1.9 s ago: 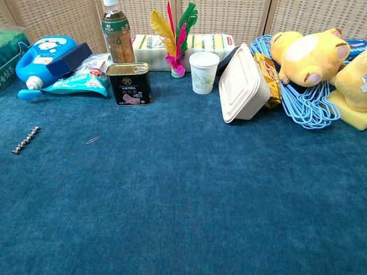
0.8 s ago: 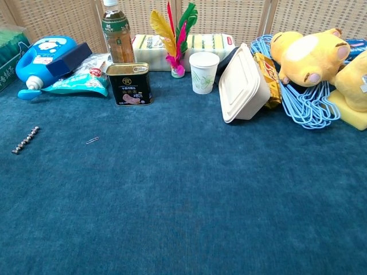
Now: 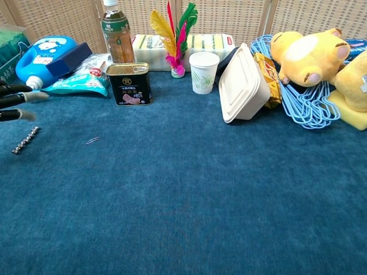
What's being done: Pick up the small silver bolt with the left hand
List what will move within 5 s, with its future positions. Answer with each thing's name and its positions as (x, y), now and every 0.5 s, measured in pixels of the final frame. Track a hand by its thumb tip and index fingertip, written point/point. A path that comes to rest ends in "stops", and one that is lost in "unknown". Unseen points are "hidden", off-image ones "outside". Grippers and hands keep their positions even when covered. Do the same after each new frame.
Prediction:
small silver bolt: (26, 140) (26, 140) (26, 140) (28, 140) (32, 141) stops
left five-fingered robot hand: (0, 148)/(36, 117) (0, 151)/(50, 119) (3, 153)/(54, 121) (16, 151)/(68, 119) (33, 148)/(82, 114) (31, 140)/(74, 101) (10, 132)/(31, 105) (1, 134)/(14, 120) (4, 138)/(13, 127) (9, 141)/(15, 131) (12, 139)/(17, 129)

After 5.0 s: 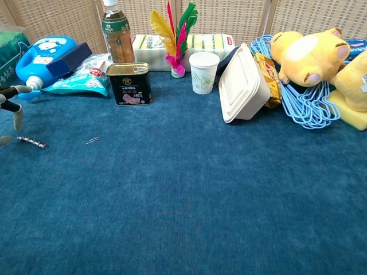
left five-fingered robot hand: (12, 139)/(17, 129) (14, 141)/(19, 132) (17, 142)/(22, 135) (17, 141)/(17, 136) (16, 140)/(14, 136) (18, 140)/(17, 136) (20, 138)/(19, 133) (22, 139)/(24, 133) (24, 140)/(28, 133) (26, 141)/(27, 136) (25, 141)/(26, 136)

